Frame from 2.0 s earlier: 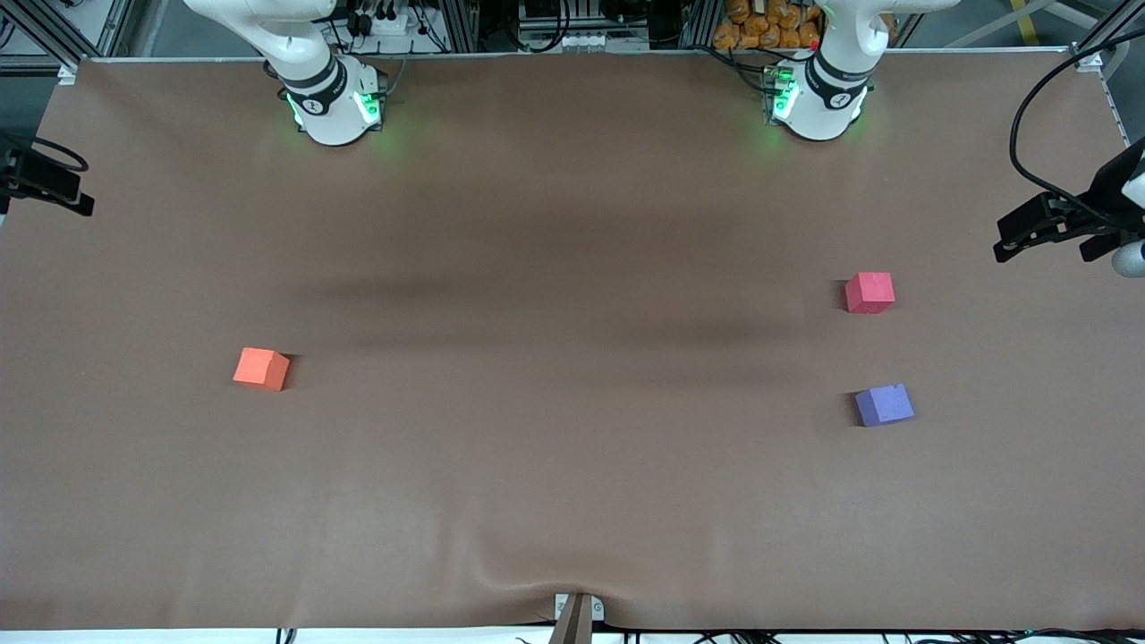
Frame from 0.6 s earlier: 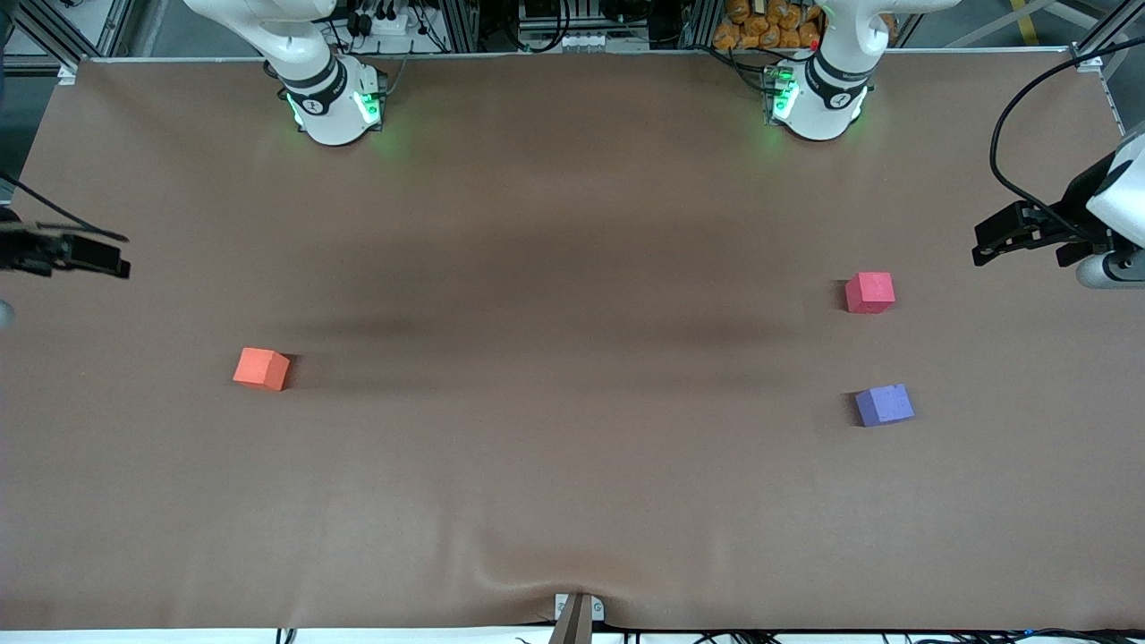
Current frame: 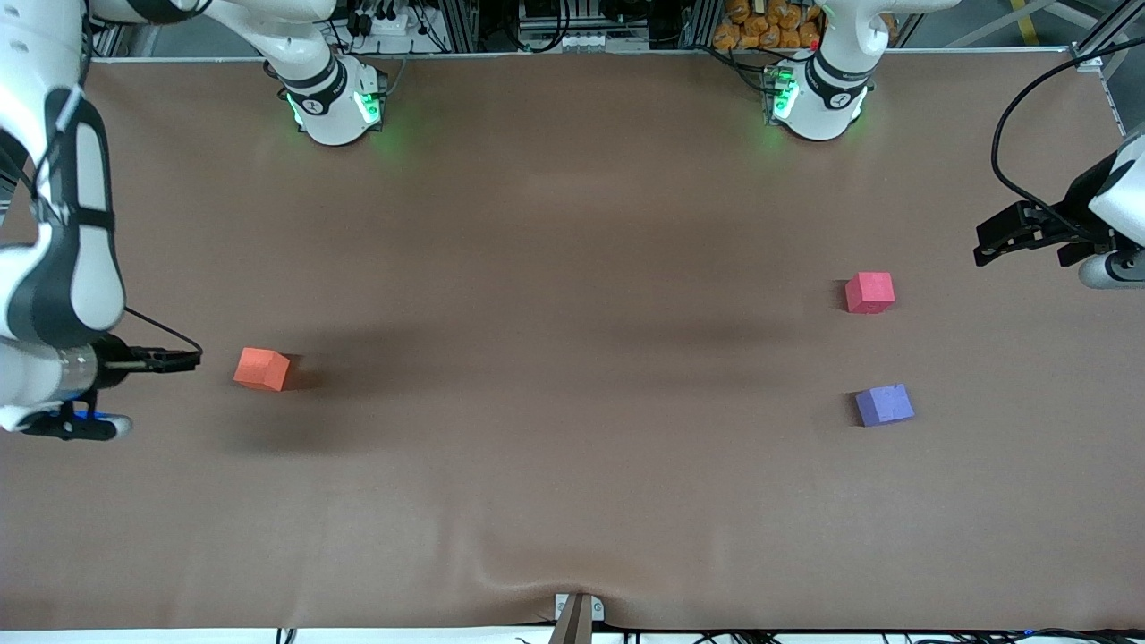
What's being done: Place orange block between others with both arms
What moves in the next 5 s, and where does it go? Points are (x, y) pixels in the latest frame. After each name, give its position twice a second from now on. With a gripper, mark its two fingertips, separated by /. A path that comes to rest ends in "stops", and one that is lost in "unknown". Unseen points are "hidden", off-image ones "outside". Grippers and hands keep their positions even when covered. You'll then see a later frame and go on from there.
orange block: (261, 368) (261, 368) (261, 368) (261, 368) (261, 368) (261, 368) (261, 368) (261, 368) (261, 368) (309, 355) (377, 336)
robot's right gripper: (140, 352)/(195, 356) (191, 372)/(243, 374) (212, 378)/(261, 375) (218, 382)/(267, 379) (210, 362)/(258, 361) (201, 354)/(248, 359) (236, 360)/(282, 366) (234, 361)/(279, 364) (245, 362)/(271, 364) (253, 356)/(279, 359) (340, 335)/(365, 339)

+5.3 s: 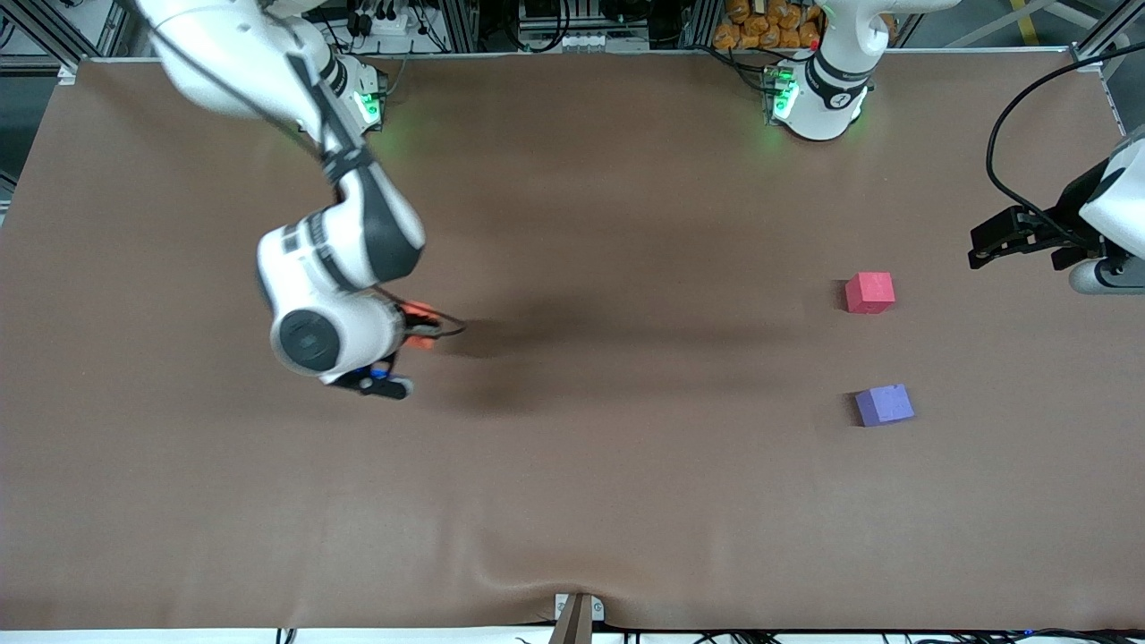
orange block: (415, 326) (507, 294) (567, 283) (567, 300) stops
robot's left gripper: (974, 263)/(1050, 262) (975, 263)/(1051, 262) (974, 262)/(1050, 262) (966, 264)/(1042, 265) (962, 274)/(1035, 274) (950, 284)/(1022, 285) (908, 295)/(977, 300) (757, 309)/(818, 324) (615, 309)/(668, 323) (564, 291)/(613, 304) (549, 285)/(596, 297)
robot's right gripper: (399, 315)/(425, 320) (494, 277)/(520, 281) (553, 274)/(579, 276) (561, 292)/(584, 294) (560, 292)/(582, 295) (548, 292)/(593, 297) (543, 291)/(591, 296) (422, 306)/(479, 316) (307, 322)/(366, 331) (188, 302)/(250, 304) (147, 307)/(212, 303)

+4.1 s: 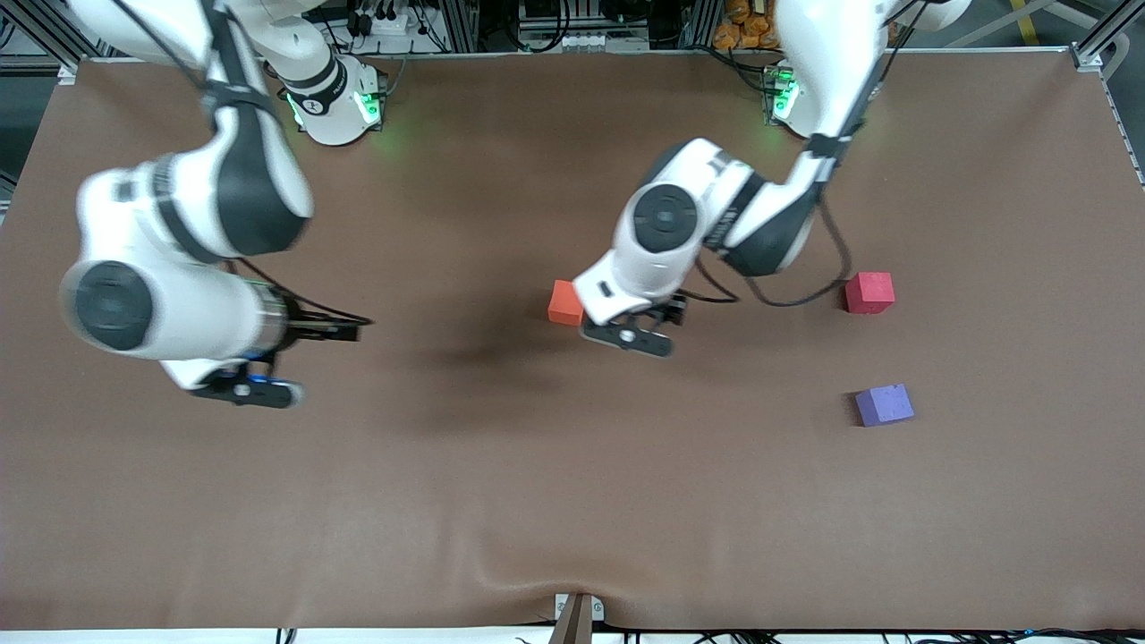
orange block: (567, 302) (567, 302) (567, 302) (567, 302) (567, 302) (567, 302) (567, 302) (577, 308) (708, 340) (856, 351) (916, 352)
robot's left gripper: (602, 304)/(654, 318) (561, 292)/(609, 304) (548, 284)/(594, 297) (548, 290)/(594, 300) (547, 296)/(591, 304) (545, 299)/(589, 306) (548, 298)/(579, 302) (556, 305)/(579, 308) (690, 334)/(721, 333) (854, 352)/(885, 350) (906, 354)/(935, 353)
robot's right gripper: (290, 321)/(350, 329) (176, 303)/(238, 303) (142, 308)/(207, 303) (89, 291)/(155, 281) (0, 264)/(71, 253) outside/(64, 247) (8, 258)/(79, 255) (23, 259)/(94, 257) (56, 253)/(129, 253) stops

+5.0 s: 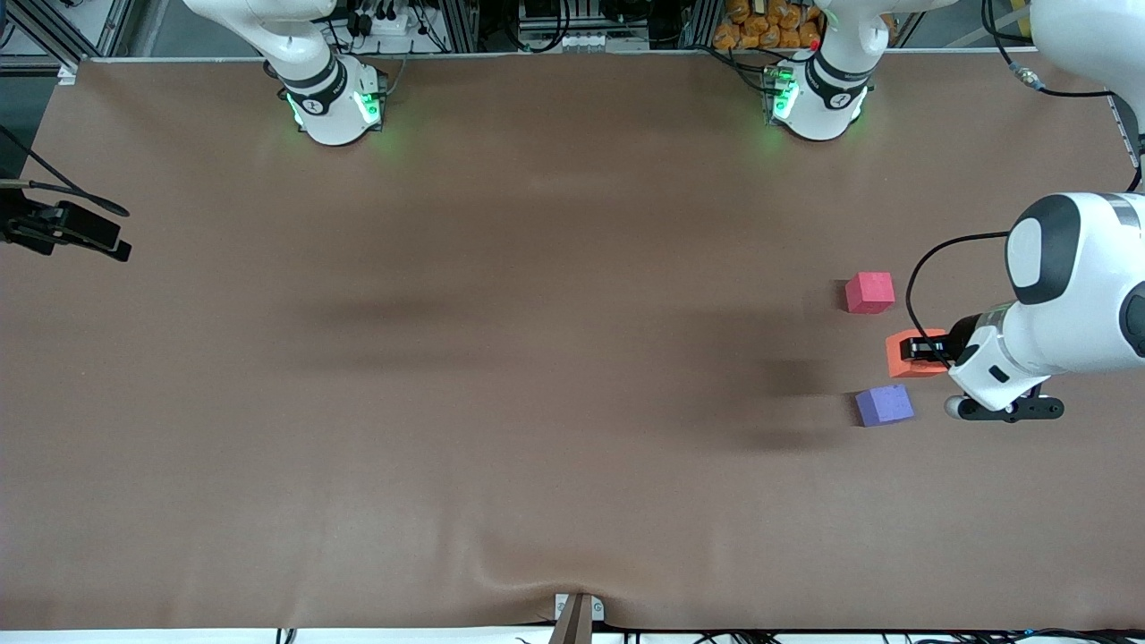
orange block: (916, 352) (912, 351) (908, 349) (895, 351) (882, 352) stops
robot's left gripper: (905, 354)/(935, 353) (895, 356)/(922, 355) (900, 350)/(926, 349) (889, 352)/(914, 351) (874, 352)/(899, 351) (868, 348)/(892, 347) (867, 348)/(891, 347) (872, 349)/(896, 348) (865, 349)/(889, 349) stops

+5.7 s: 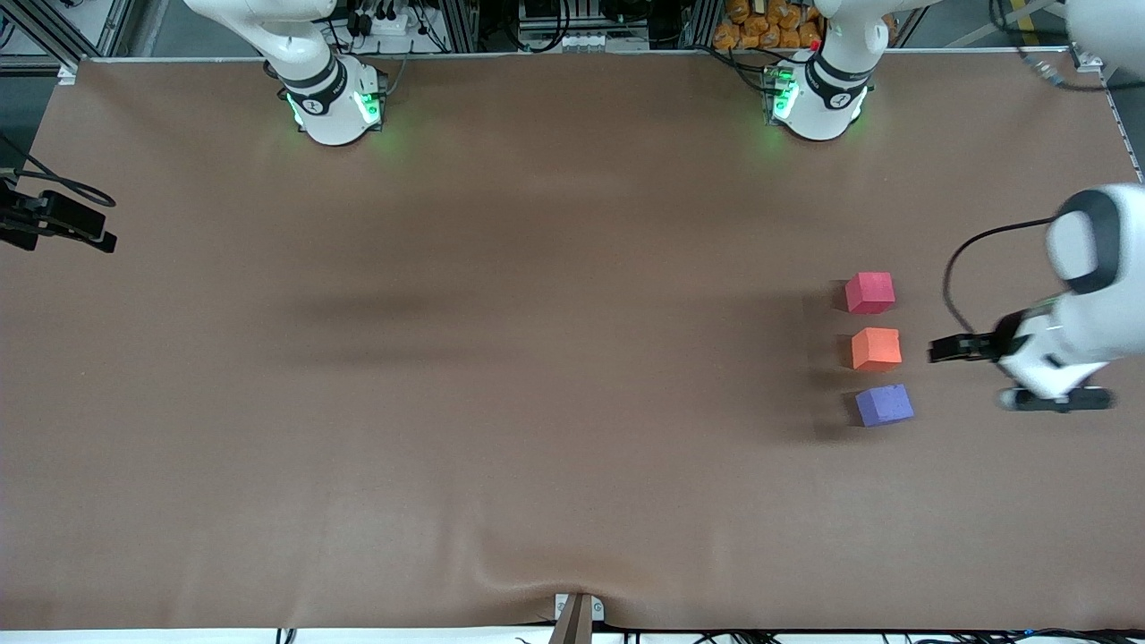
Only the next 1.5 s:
robot's left gripper: (935, 357)/(990, 355) (1012, 339)/(1081, 337) (1005, 266)/(1082, 266) (981, 242)/(1058, 243)

